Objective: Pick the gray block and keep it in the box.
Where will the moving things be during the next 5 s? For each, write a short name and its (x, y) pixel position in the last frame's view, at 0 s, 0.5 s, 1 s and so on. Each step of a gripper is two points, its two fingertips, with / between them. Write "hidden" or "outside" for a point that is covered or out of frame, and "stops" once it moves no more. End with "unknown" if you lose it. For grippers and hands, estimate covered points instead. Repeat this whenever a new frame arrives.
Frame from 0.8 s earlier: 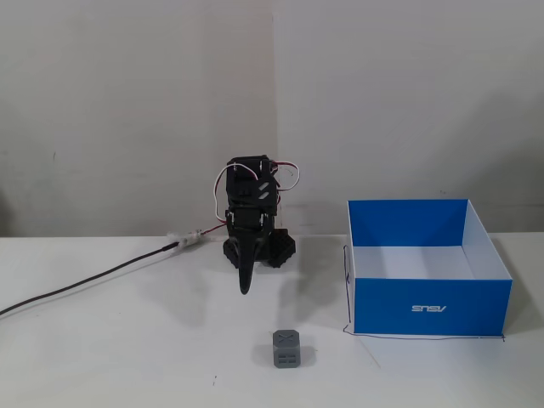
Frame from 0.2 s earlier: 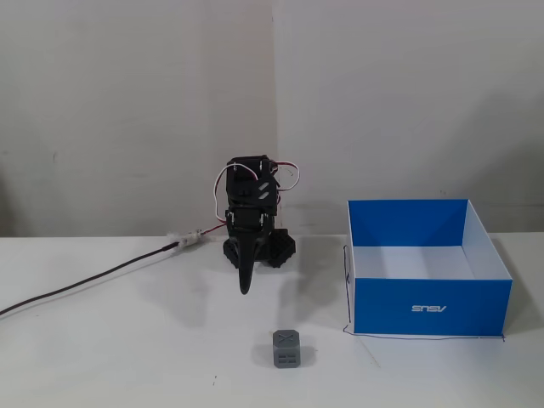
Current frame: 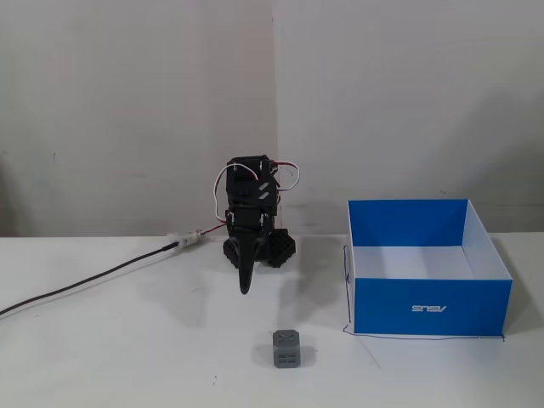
gray block: (286, 349) (286, 349) (286, 349) (286, 349) (286, 349) (286, 349) (281, 339) (334, 237) (388, 203) hidden hidden
gripper: (247, 293)/(247, 293) (251, 293)/(251, 293) (271, 242)/(271, 242) (281, 279)/(281, 279) (291, 307)/(294, 312) (286, 338)/(287, 360) (287, 347)/(287, 357) (317, 258)/(321, 255) (387, 185)/(397, 173) (412, 223)/(460, 210) (348, 219)/(348, 219)

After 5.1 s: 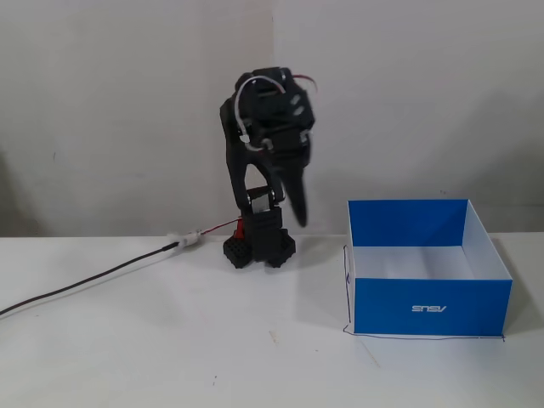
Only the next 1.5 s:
gripper: (310, 226)/(310, 226) (240, 257)/(240, 257) (247, 294)/(247, 294) (245, 294)/(245, 294)

